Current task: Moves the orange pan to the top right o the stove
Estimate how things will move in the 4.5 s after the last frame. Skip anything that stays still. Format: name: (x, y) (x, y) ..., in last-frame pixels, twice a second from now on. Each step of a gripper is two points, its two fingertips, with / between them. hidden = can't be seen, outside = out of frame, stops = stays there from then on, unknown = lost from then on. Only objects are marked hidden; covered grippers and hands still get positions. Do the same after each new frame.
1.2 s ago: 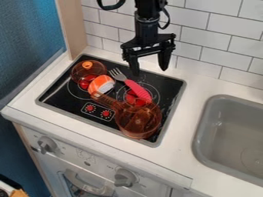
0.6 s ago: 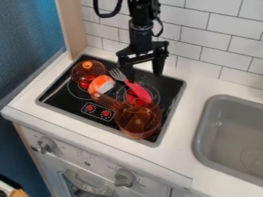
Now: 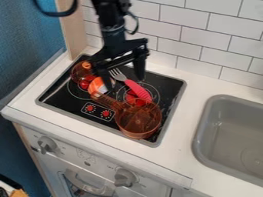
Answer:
orange translucent pan: (132, 116) (132, 116) (132, 116) (133, 115) (141, 106) (151, 95) (161, 80) (169, 72) (171, 74) (169, 76)
black robot gripper: (110, 90)/(141, 80) (97, 109)/(128, 97) (104, 126)/(134, 117) (115, 133)/(133, 127) (124, 123)/(136, 119) (132, 111)/(141, 108) (144, 95)/(150, 92) (155, 85)/(161, 82) (158, 88)/(164, 85) (154, 90)/(163, 88)

